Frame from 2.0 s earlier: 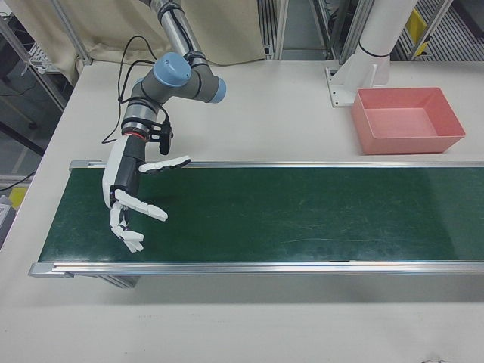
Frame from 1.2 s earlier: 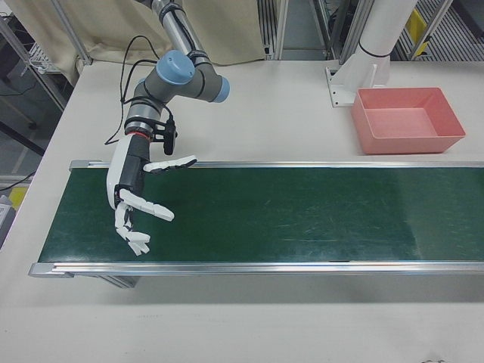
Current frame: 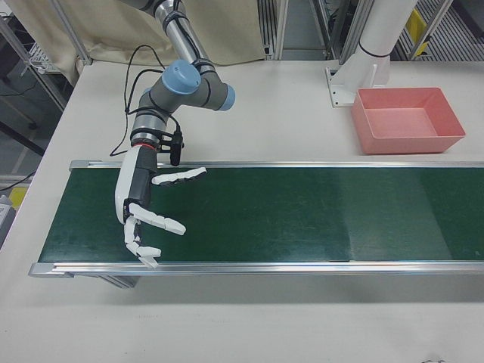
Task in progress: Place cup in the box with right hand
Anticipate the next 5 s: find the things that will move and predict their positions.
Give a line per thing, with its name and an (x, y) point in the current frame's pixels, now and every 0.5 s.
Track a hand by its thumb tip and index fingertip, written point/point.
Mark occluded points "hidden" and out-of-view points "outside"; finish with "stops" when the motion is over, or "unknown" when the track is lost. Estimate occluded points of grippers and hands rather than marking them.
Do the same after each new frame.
blue plastic cup: hidden hidden hidden hidden hidden hidden hidden hidden (480, 205) (455, 205) (429, 205)
five-fingered robot hand: (205, 170)/(184, 231) (207, 169)/(184, 236) (209, 171)/(188, 235) (210, 173)/(192, 233) (211, 175)/(195, 231) (212, 175)/(194, 233) (212, 176)/(194, 234) (213, 177)/(194, 235) (213, 178)/(194, 236) (215, 178)/(196, 236) (216, 178)/(198, 236)

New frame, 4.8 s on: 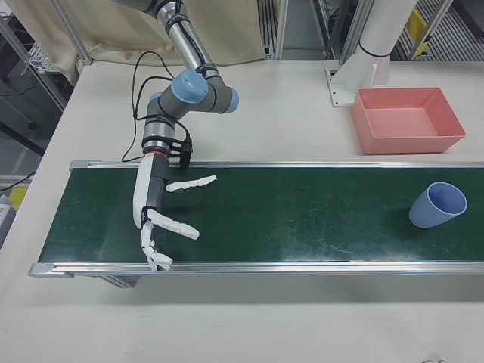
blue plastic cup: (438, 205) (411, 205) (384, 205) (357, 205) (331, 205) (306, 204) (278, 205) (250, 205) (222, 206) (210, 204) (213, 195)
five-fingered robot hand: (216, 178)/(197, 236) (218, 177)/(201, 235) (220, 177)/(204, 234) (222, 176)/(207, 234) (222, 177)/(207, 233) (222, 178)/(207, 233) (223, 178)/(207, 233) (223, 179)/(207, 234) (224, 180)/(207, 234) (225, 178)/(208, 229) (231, 169)/(220, 213)

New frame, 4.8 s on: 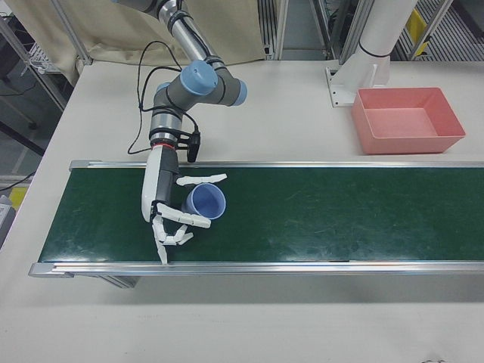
blue plastic cup: (203, 202) (235, 180) (266, 157) (318, 129) (390, 95) (424, 80) (423, 83) (423, 83) (417, 86) (398, 106) (384, 117)
five-fingered robot hand: (225, 176)/(209, 224) (244, 153)/(244, 189) (262, 131)/(278, 154) (311, 103)/(334, 118) (388, 72)/(411, 80) (423, 61)/(446, 67) (421, 66)/(444, 74) (422, 65)/(445, 81) (425, 53)/(448, 84) (420, 54)/(447, 83) (394, 69)/(421, 94)

